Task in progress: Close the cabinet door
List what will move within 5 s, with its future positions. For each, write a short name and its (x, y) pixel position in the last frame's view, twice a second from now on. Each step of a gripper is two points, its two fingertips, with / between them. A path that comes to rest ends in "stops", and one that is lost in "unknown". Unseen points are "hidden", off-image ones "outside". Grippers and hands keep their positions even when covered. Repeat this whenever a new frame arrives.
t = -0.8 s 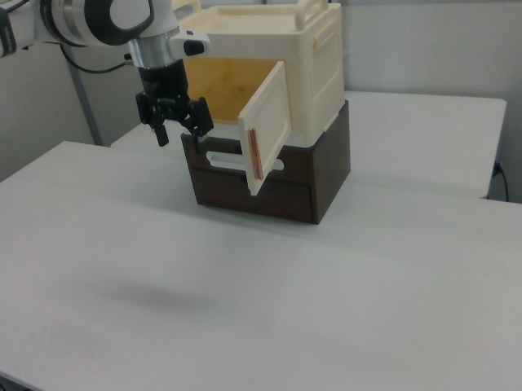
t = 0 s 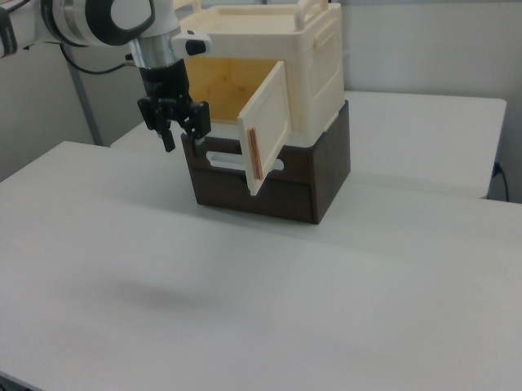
cream cabinet door: (266, 125) (266, 125) (266, 125) (266, 125) (266, 125) (256, 123) (244, 111) (234, 94) stops
gripper: (200, 155)/(173, 150) (188, 155)/(188, 155) (205, 108)/(204, 108) (252, 60)/(252, 60) (291, 95)/(291, 95) (275, 106)/(274, 106) (239, 99)/(238, 99) (240, 80)/(239, 80) (243, 73)/(242, 73) (241, 90)/(241, 90) (212, 137)/(212, 137)

